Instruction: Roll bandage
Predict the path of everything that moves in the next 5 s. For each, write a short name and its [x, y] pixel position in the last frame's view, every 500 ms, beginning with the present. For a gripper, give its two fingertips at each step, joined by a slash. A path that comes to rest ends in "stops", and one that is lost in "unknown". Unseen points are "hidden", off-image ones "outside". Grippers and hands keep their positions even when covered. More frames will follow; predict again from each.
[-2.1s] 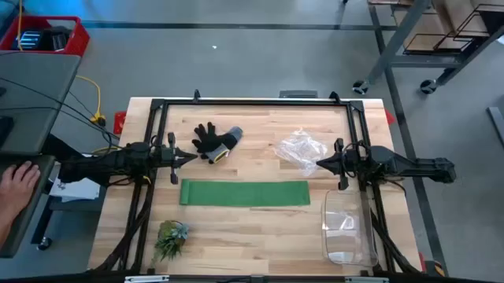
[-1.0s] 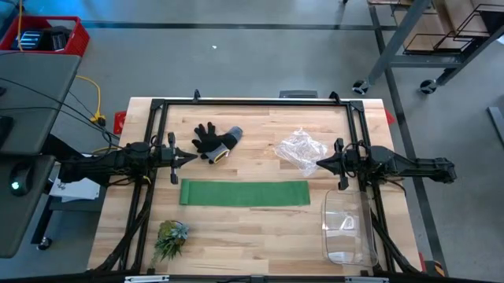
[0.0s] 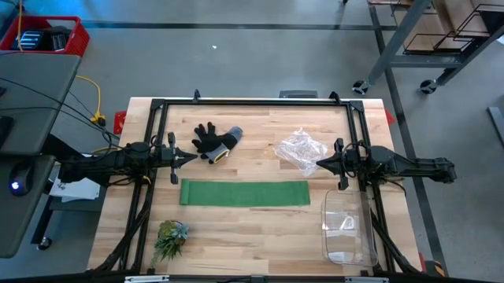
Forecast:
robot's left gripper: [198, 157]/[198, 157] [198, 157]/[198, 157] [198, 157]/[198, 157] [198, 157]/[198, 157] [192, 146]/[192, 146] [197, 146]/[197, 146] [174, 181]/[174, 181] [176, 187]/[176, 187] [181, 192]/[181, 192] [184, 193]/[184, 193] [186, 194]/[186, 194]
robot's right gripper: [316, 163]/[316, 163] [316, 163]/[316, 163] [352, 123]/[352, 123] [289, 157]/[289, 157] [262, 137]/[262, 137] [260, 125]/[260, 125] [273, 148]/[273, 148] [241, 185]/[241, 185] [250, 195]/[250, 195] [260, 192]/[260, 192] [270, 189]/[270, 189]

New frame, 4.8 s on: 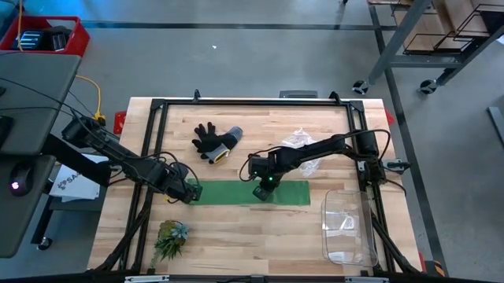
green bandage: [247, 193] [250, 192] [252, 192] [255, 192] [256, 191] stops
robot's left gripper: [186, 194]/[186, 194] [187, 191]/[187, 191] [192, 189]/[192, 189] [200, 191]/[200, 191] [208, 189]/[208, 189] [215, 182]/[215, 182] [209, 178]/[209, 178] [209, 182]/[209, 182] [207, 190]/[207, 190] [212, 195]/[212, 195] [212, 194]/[212, 194]
robot's right gripper: [267, 190]/[267, 190] [273, 188]/[273, 188] [272, 187]/[272, 187] [271, 186]/[271, 186] [270, 186]/[270, 186] [267, 185]/[267, 185] [262, 182]/[262, 182] [247, 187]/[247, 187] [246, 191]/[246, 191] [247, 192]/[247, 192] [255, 192]/[255, 192]

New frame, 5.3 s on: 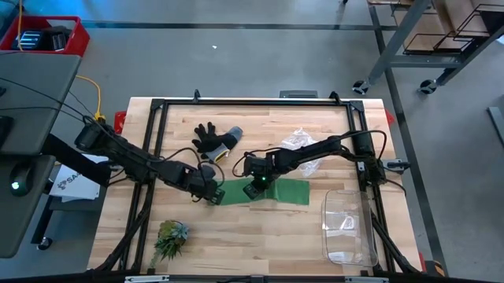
robot's left gripper: [214, 194]/[214, 194] [207, 189]/[207, 189] [200, 194]/[200, 194] [207, 194]/[207, 194] [209, 192]/[209, 192] [209, 192]/[209, 192] [210, 193]/[210, 193] [209, 194]/[209, 194] [210, 194]/[210, 194] [212, 194]/[212, 194] [221, 193]/[221, 193]
robot's right gripper: [255, 192]/[255, 192] [254, 192]/[254, 192] [254, 192]/[254, 192] [254, 191]/[254, 191] [254, 191]/[254, 191] [238, 185]/[238, 185] [236, 191]/[236, 191] [232, 186]/[232, 186] [231, 192]/[231, 192] [236, 191]/[236, 191] [238, 191]/[238, 191]

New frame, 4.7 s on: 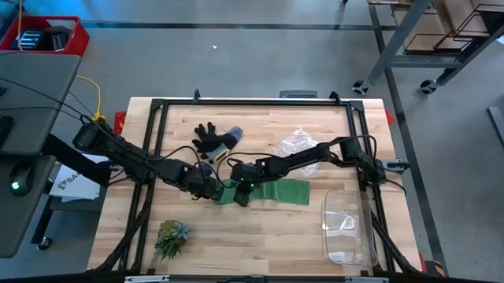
green bandage: [261, 191] [262, 191] [263, 190] [264, 190] [265, 190] [265, 190] [266, 190] [266, 190] [266, 189] [269, 189] [273, 190]
robot's left gripper: [213, 194]/[213, 194] [221, 191]/[221, 191] [210, 191]/[210, 191] [216, 190]/[216, 190] [222, 191]/[222, 191] [223, 188]/[223, 188] [225, 184]/[225, 184] [226, 182]/[226, 182] [227, 181]/[227, 181] [226, 183]/[226, 183] [226, 185]/[226, 185]
robot's right gripper: [238, 191]/[238, 191] [238, 191]/[238, 191] [238, 191]/[238, 191] [238, 191]/[238, 191] [238, 191]/[238, 191] [237, 189]/[237, 189] [257, 184]/[257, 184] [269, 183]/[269, 183] [294, 191]/[294, 191] [306, 193]/[306, 193] [311, 186]/[311, 186]

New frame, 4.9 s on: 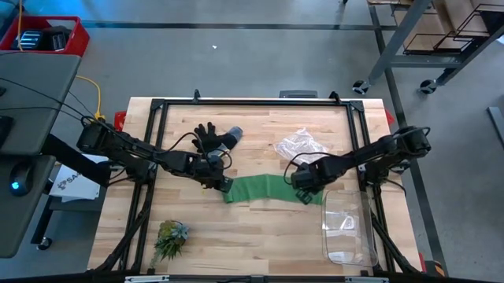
robot's left gripper: [226, 185]/[226, 185] [226, 185]/[226, 185] [226, 185]/[226, 185] [225, 189]/[225, 189] [215, 186]/[215, 186] [218, 189]/[218, 189] [223, 190]/[223, 190] [226, 195]/[226, 195] [230, 193]/[230, 193] [237, 193]/[237, 193] [240, 194]/[240, 194]
robot's right gripper: [311, 187]/[311, 187] [279, 187]/[279, 187] [283, 195]/[283, 195] [285, 196]/[285, 196] [285, 196]/[285, 196] [291, 194]/[291, 194] stops

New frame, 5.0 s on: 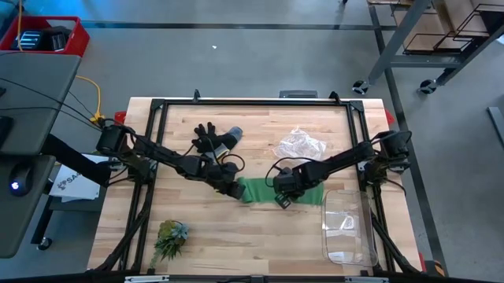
robot's left gripper: [240, 194]/[240, 194] [240, 194]/[240, 194] [240, 194]/[240, 194] [240, 194]/[240, 194] [240, 190]/[240, 190] [235, 190]/[235, 190] [241, 189]/[241, 189] [246, 190]/[246, 190] [251, 190]/[251, 190] [240, 191]/[240, 191] [244, 193]/[244, 193]
robot's right gripper: [290, 196]/[290, 196] [295, 194]/[295, 194] [279, 188]/[279, 188] [260, 195]/[260, 195] [263, 197]/[263, 197] [264, 197]/[264, 197] [264, 196]/[264, 196] [267, 195]/[267, 195] stops

